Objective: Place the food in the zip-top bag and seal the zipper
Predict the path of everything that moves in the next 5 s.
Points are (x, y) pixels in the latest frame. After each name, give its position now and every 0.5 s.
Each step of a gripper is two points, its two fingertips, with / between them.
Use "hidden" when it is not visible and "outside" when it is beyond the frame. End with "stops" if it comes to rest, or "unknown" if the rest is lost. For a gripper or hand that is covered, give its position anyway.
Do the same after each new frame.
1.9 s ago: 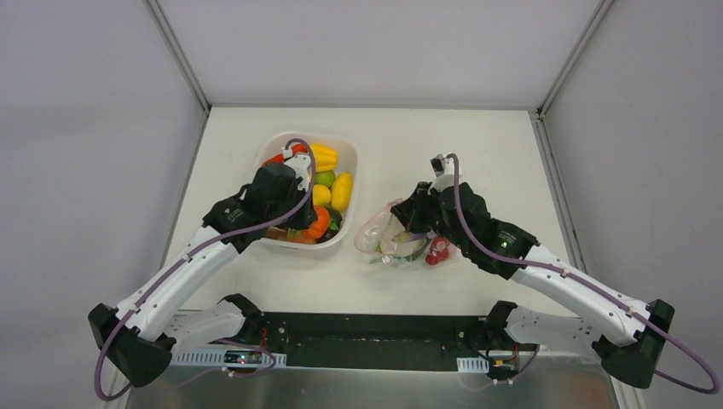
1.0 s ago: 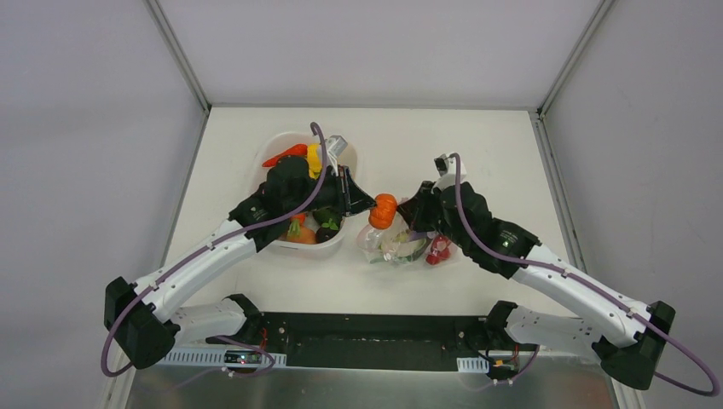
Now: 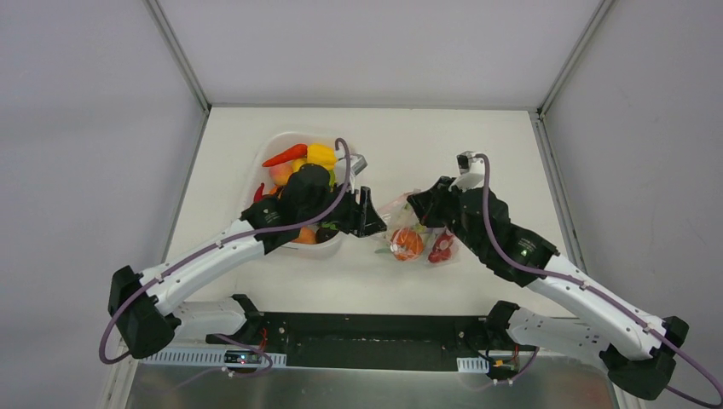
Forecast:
clear zip-top bag: (416, 230) (414, 230) (403, 223) (395, 217) (392, 229) stops
small orange pumpkin: (406, 244) (406, 245) (396, 237) (386, 232) (386, 244) stops
robot's left gripper: (374, 220)/(387, 226) (366, 216)/(385, 224) (378, 209)/(378, 209) (369, 165)/(369, 165) (354, 168)/(376, 169) (301, 191)/(335, 194) (239, 221)/(275, 207) (245, 224)/(275, 212) (255, 225)/(275, 217) (264, 222)/(269, 219) (270, 220)/(271, 220)
robot's right gripper: (409, 196)/(410, 196) (410, 198)/(411, 198) (409, 203)/(410, 203) (404, 214)/(405, 214) (397, 205)/(397, 205) stops

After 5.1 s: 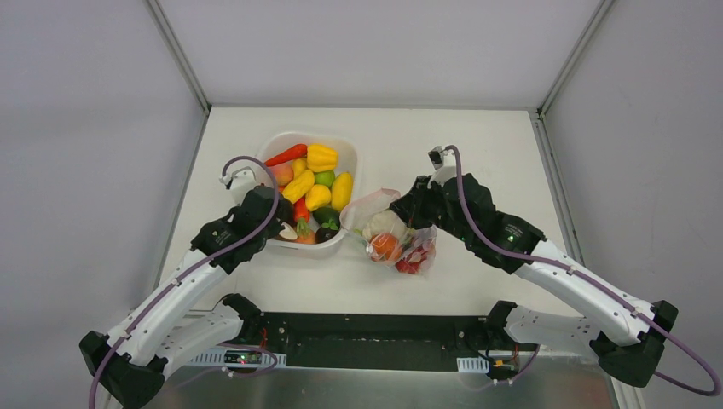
brown and cream mushroom: (285, 230) (285, 228) (285, 227) (281, 224) (286, 224) (307, 214) (329, 217) (350, 221) (370, 226) stops
robot's left gripper: (269, 219)/(270, 219) (268, 218)/(269, 218) (268, 217)/(269, 217) (266, 215)/(267, 214) (270, 215)/(271, 215) (294, 202)/(294, 202) (346, 176)/(346, 176) (352, 202)/(371, 208) (318, 196)/(347, 203) (265, 207)/(300, 206) (265, 207)/(294, 210)

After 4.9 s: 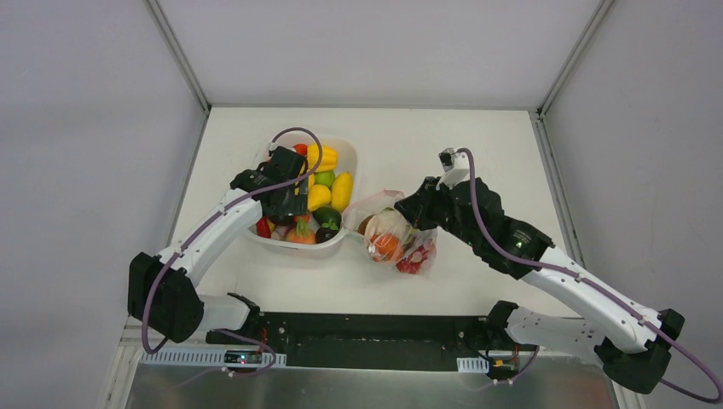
clear zip-top bag: (392, 232) (392, 232) (392, 232) (392, 232) (393, 231) (398, 222) stops
small orange pumpkin: (385, 247) (384, 247) (384, 247) (383, 247) (384, 246) (387, 236) stops
brown and cream mushroom: (372, 226) (371, 226) (371, 226) (370, 226) (372, 223) (379, 211) stops
yellow bell pepper: (322, 157) (322, 157) (322, 157) (322, 158) (325, 162) (321, 160) (321, 159) (319, 163) (325, 169) (324, 174) (323, 176)
robot's left gripper: (264, 207)/(295, 209) (274, 208)/(289, 210) (271, 171)/(303, 175) (297, 150)/(327, 159) (312, 182)/(338, 191) (320, 159)/(346, 169) (310, 135)/(337, 147) (311, 149)/(332, 163) (313, 157)/(328, 165) (319, 167)/(323, 168) (315, 174)/(319, 175)
robot's right gripper: (396, 203)/(398, 203) (395, 203)/(397, 203) (395, 203)/(397, 203) (394, 204)/(395, 204) (402, 199)/(403, 199) (416, 189)/(418, 189) (406, 186)/(407, 186) (405, 185)/(406, 185) (403, 188)/(404, 188) (401, 191)/(402, 191) (403, 196)/(404, 196)

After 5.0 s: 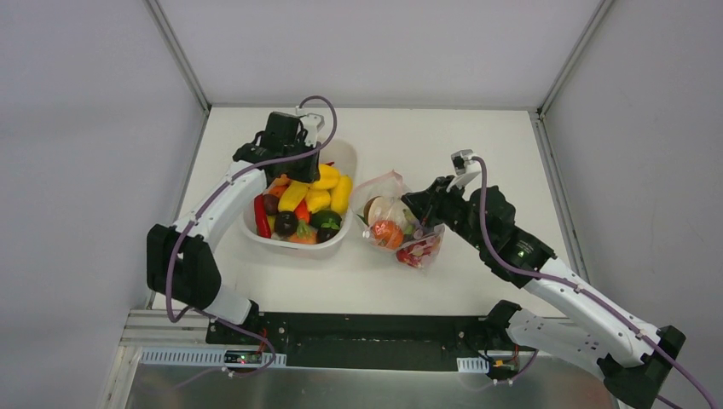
clear zip-top bag: (399, 220) (399, 220) (401, 221) (402, 222) (407, 227) (409, 226) (412, 225) (415, 225) (419, 227) stops
small orange pumpkin: (386, 235) (386, 235) (387, 234) (390, 236) (394, 238) (395, 238) (397, 237) (402, 237) (411, 238) (420, 240) (423, 240)
brown and cream mushroom: (376, 210) (376, 210) (378, 210) (380, 212) (382, 218) (382, 217) hidden hidden (390, 223) (392, 224) (397, 222)
yellow bell pepper: (323, 176) (320, 166) (349, 178) (376, 186) (386, 203) (386, 202) (388, 204) (393, 209) (399, 218) (411, 225) (414, 221)
robot's left gripper: (315, 174)/(319, 176) (308, 167)/(312, 168) (331, 173)/(335, 176) (361, 184)/(364, 186) (378, 200)/(382, 203) (383, 204)/(383, 204) (395, 213)/(399, 216) (383, 193)/(395, 208) (383, 212)/(391, 220) (406, 211)/(413, 216) (399, 197)/(413, 206)
robot's right gripper: (403, 196)/(404, 196) (390, 179)/(407, 179) (396, 190)/(398, 191) (401, 196)/(401, 196) (405, 194)/(405, 194) (405, 192)/(405, 192) (405, 192)/(406, 192) (406, 193)/(407, 193) (406, 193)/(407, 193) (408, 195)/(409, 195) (419, 193)/(419, 193)

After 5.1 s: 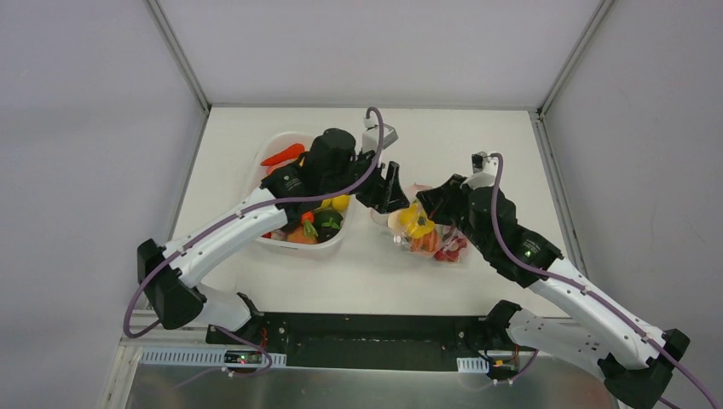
clear zip-top bag: (421, 225) (421, 225) (421, 225) (415, 219) (393, 206) (403, 201) (405, 232) (400, 246) (402, 252) (405, 253) (399, 234)
small orange pumpkin: (424, 240) (424, 240) (424, 240) (407, 236) (375, 219) (397, 223) (412, 255) (411, 268) (413, 271) (418, 270) (410, 256)
brown and cream mushroom: (398, 221) (397, 221) (396, 221) (391, 209) (396, 191) (386, 194) (391, 250) (390, 268) (391, 272) (396, 272) (387, 251)
yellow bell pepper: (415, 220) (413, 220) (413, 220) (410, 218) (402, 209) (411, 187) (399, 225) (395, 240) (397, 243) (400, 243) (397, 224)
robot's left gripper: (394, 192)/(409, 202) (360, 190)/(385, 202) (369, 206)/(386, 214) (382, 193)/(382, 193) (396, 169)/(397, 169) (380, 171)/(389, 174) (345, 178)/(372, 194) (370, 197)/(383, 223) (388, 204)/(395, 223) (394, 227)/(394, 228) (374, 179)/(374, 179)
robot's right gripper: (419, 193)/(419, 193) (416, 193)/(417, 193) (415, 193)/(416, 194) (412, 195)/(413, 195) (406, 200)/(407, 200) (419, 166)/(419, 166) (407, 202)/(407, 201) (406, 214)/(406, 214) (406, 227)/(406, 226) (409, 226)/(409, 225) (415, 197)/(423, 191)

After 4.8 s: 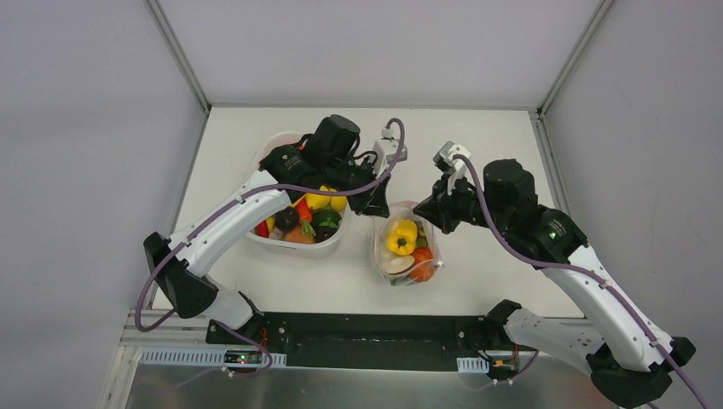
clear zip-top bag: (406, 244) (385, 213) (384, 211) (384, 210) (384, 210) (384, 209) (384, 208) (385, 213) (398, 225) (407, 227) (409, 228)
small orange pumpkin: (419, 264) (391, 236) (391, 235) (389, 236) (389, 235) (390, 234) (391, 233) (398, 236) (418, 246) (427, 242) (425, 244)
brown and cream mushroom: (398, 266) (365, 221) (365, 220) (365, 220) (365, 219) (365, 219) (365, 219) (372, 224) (387, 235) (396, 235) (396, 236)
yellow bell pepper: (401, 236) (388, 198) (387, 197) (387, 197) (387, 197) (387, 197) (387, 197) (382, 201) (391, 214) (399, 216) (397, 217)
robot's left gripper: (390, 211)/(390, 211) (371, 169)/(371, 169) (369, 166)/(370, 166) (369, 165)/(369, 165) (370, 166)/(370, 166) (370, 166)/(371, 166) (371, 167)/(371, 167) (352, 160)/(352, 160) (343, 167)/(351, 172) (338, 202)/(351, 216) (351, 183)/(360, 205)
robot's right gripper: (415, 208)/(415, 208) (409, 199)/(435, 182) (400, 244)/(417, 226) (368, 261)/(386, 230) (372, 234)/(391, 216) (378, 231)/(389, 221) (385, 224)/(385, 224) (415, 206)/(415, 205) (422, 223)/(422, 223) (427, 212)/(428, 212) (423, 211)/(423, 211)

